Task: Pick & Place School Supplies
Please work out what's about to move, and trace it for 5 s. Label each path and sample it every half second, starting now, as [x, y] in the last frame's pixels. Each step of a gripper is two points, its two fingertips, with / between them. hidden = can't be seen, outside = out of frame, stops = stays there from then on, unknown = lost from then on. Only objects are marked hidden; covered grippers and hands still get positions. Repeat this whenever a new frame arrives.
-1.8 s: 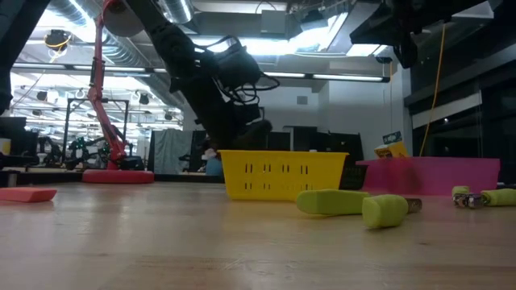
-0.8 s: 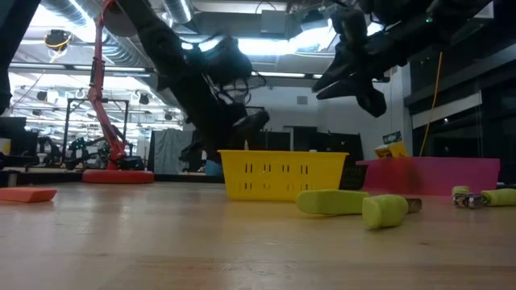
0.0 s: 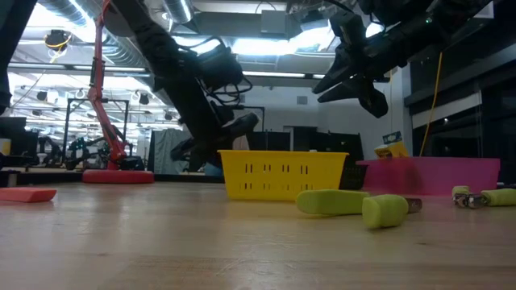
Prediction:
yellow crayon box: [395, 159] [395, 159] [395, 159] [395, 159] [395, 159] [395, 159] [395, 159] [395, 159] [395, 159] [399, 159] [408, 160]
yellow crayon box: hidden hidden hidden hidden hidden hidden hidden [258, 160] [263, 146] [284, 134] [330, 125]
robot's left gripper: [234, 174]/[234, 174] [229, 178]/[229, 178] [228, 179]/[228, 179] [228, 179]/[228, 179] [230, 179]/[230, 179] [229, 180]/[229, 180] [230, 180]/[230, 180] [228, 181]/[228, 181] [230, 159]/[230, 159] [196, 97]/[196, 97] [208, 84]/[208, 84]
robot's right gripper: [313, 91]/[317, 98] [311, 106]/[315, 114] [292, 128]/[297, 136] [295, 146]/[303, 157] [284, 150]/[293, 161] [283, 154]/[292, 163] [278, 148]/[286, 158] [268, 148]/[272, 154] [265, 144]/[265, 145] [289, 97]/[289, 97] [369, 86]/[369, 86]

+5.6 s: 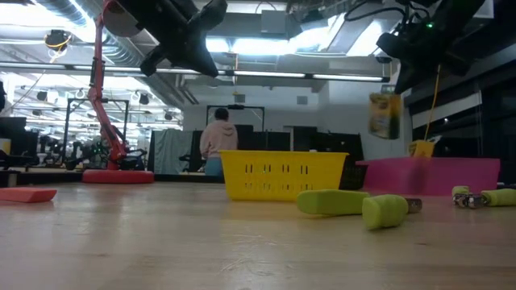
yellow crayon box: [385, 114] [395, 129] [401, 143] [401, 149] [402, 155] [402, 160] [404, 160] [410, 162] [405, 163] stops
robot's left gripper: [217, 75]/[217, 75] [218, 74]/[218, 74] [219, 74]/[219, 74] [220, 74]/[220, 74] [224, 69]/[224, 69] [225, 68]/[225, 68] [224, 68]/[224, 68] [227, 65]/[227, 65] [227, 65]/[227, 65] [230, 74]/[231, 73] [215, 30]/[223, 30]
robot's right gripper: [395, 89]/[395, 89] [411, 104]/[411, 104] [412, 121]/[412, 121] [409, 120]/[409, 120] [406, 130]/[406, 130] [379, 120]/[389, 125] [371, 125]/[377, 128] [404, 132]/[412, 133] [407, 105]/[413, 108] [338, 92]/[342, 97] [307, 129]/[308, 128]

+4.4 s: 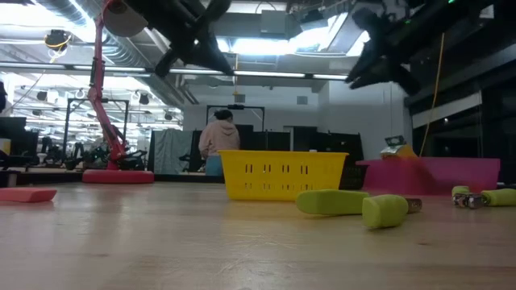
yellow crayon box: hidden hidden hidden hidden hidden hidden [299, 138] [366, 113] [413, 145] [416, 164] [414, 167]
robot's left gripper: [229, 71]/[229, 71] [224, 37]/[231, 35] [205, 23]/[214, 23] [203, 21]/[212, 19] [191, 6]/[200, 3] [192, 5]/[200, 2] [193, 1]/outside outside outside outside [186, 28]/[193, 24]
robot's right gripper: [344, 81]/[348, 86] [314, 121]/[315, 121] [290, 156]/[291, 152] [293, 171]/[296, 163] [294, 170]/[295, 167] [290, 170]/[290, 170] [306, 89]/[306, 89] [382, 74]/[382, 74] [425, 118]/[425, 118] [396, 125]/[404, 125] [386, 87]/[390, 96]

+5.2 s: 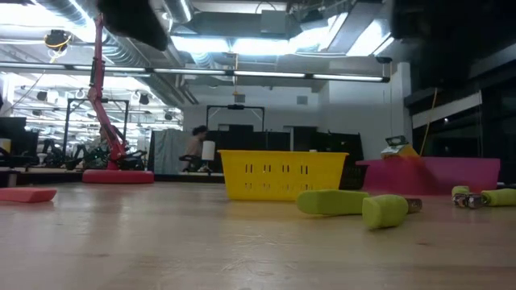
green-handled can opener: [489, 197] [489, 197] [489, 197] [487, 197] [487, 197] [487, 197] [486, 195] [492, 194] [498, 198] [500, 201] [501, 201]
robot's left gripper: [166, 50]/[169, 45] [167, 37]/[171, 31] [169, 35]/[171, 28] [172, 29]/[174, 22] [171, 24]/[173, 16] [171, 21]/[174, 16] [166, 13]/[169, 7] [166, 11]/[169, 5] [165, 9]/[168, 3] [165, 9]/[168, 3] outside
robot's right gripper: [420, 71]/[419, 83] [493, 141]/[488, 143] [511, 193]/[497, 187] [499, 188]/[498, 188] [446, 143]/[446, 143] [486, 164]/[480, 157] outside [499, 185]/[499, 185] [467, 157]/[467, 159] outside outside

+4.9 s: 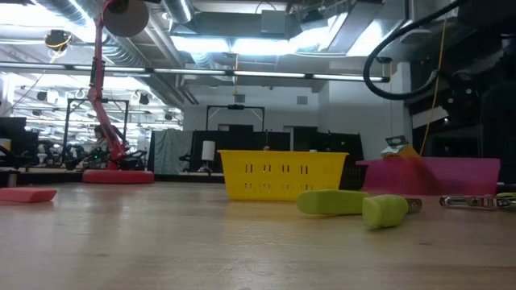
green-handled can opener: [500, 201] [505, 201] [441, 152] [341, 120] [280, 122] [293, 128] [322, 134] [339, 138] hidden hidden hidden
robot's left gripper: [161, 1]/outside outside outside outside [163, 4]/outside [167, 3]/outside [170, 12]/[177, 3] stops
robot's right gripper: outside outside [453, 160]/[456, 162] [325, 106]/[328, 109] [271, 107]/[273, 111] [274, 123]/[277, 125] [311, 128]/[313, 129] [325, 138]/[328, 140] [321, 146]/[336, 152] [326, 111]/[335, 118] [377, 83]/[367, 94]

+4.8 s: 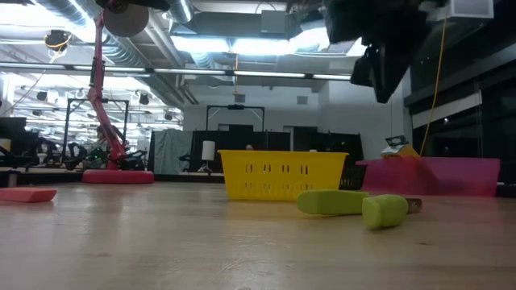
green-handled can opener: [360, 207] [359, 207] [357, 206] [355, 206] [355, 204] [327, 105] [332, 131] [333, 138] [339, 169] stops
yellow plastic basket: [283, 175] [277, 172] [271, 169] [258, 168] [216, 174] stops
robot's left gripper: [170, 9]/outside [171, 9]/outside [172, 9]/outside [172, 8]/outside [173, 6]/outside [173, 8]/outside [183, 10]/outside [191, 15]/[200, 3] [197, 22]/[205, 8] [231, 121]/[237, 116] [240, 154]/[245, 151]
robot's right gripper: [385, 89]/[380, 98] [408, 122]/[390, 131] [394, 154]/[357, 164] [407, 222]/[367, 218] [404, 222]/[383, 218] [341, 113]/[340, 118] [336, 131]/[342, 133] [335, 138]/[341, 140] [331, 136]/[342, 141] [329, 66]/[336, 76] [335, 22]/[340, 36]

